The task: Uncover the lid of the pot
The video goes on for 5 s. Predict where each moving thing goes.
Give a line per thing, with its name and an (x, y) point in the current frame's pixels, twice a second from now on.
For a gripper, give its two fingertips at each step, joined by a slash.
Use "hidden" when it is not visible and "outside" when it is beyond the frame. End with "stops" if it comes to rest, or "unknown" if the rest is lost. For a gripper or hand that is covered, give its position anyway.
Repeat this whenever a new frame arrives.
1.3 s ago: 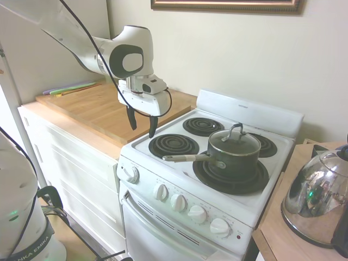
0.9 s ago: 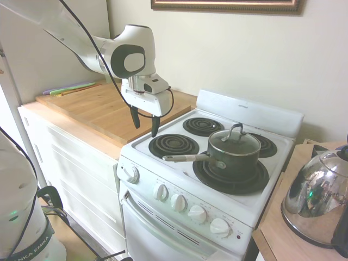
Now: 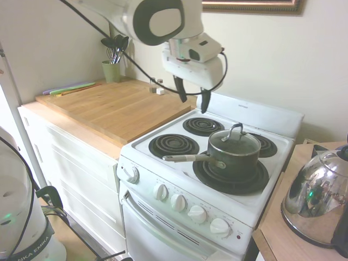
glass pot lid with metal handle: (235, 141) (235, 141) (235, 141) (235, 141) (235, 141) (234, 140) (228, 120) (187, 104) (157, 106) (150, 109) (152, 108)
robot gripper with black fingers: (184, 102)/(203, 113) (212, 108)/(229, 121) (225, 118)/(241, 133) (226, 123)/(238, 134) (230, 128)/(236, 134) (232, 128)/(235, 131) (226, 108)/(228, 111) (185, 93)/(187, 94) (156, 97)/(158, 98) (150, 101)/(152, 102) (151, 100)/(154, 101)

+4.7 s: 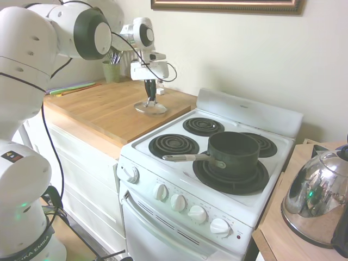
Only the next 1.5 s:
glass pot lid with metal handle: (151, 107) (153, 108) (156, 110) (158, 110)
robot gripper with black fingers: (150, 100)/(153, 101) (152, 101)/(156, 101) (153, 101)/(158, 102) (154, 102)/(160, 102)

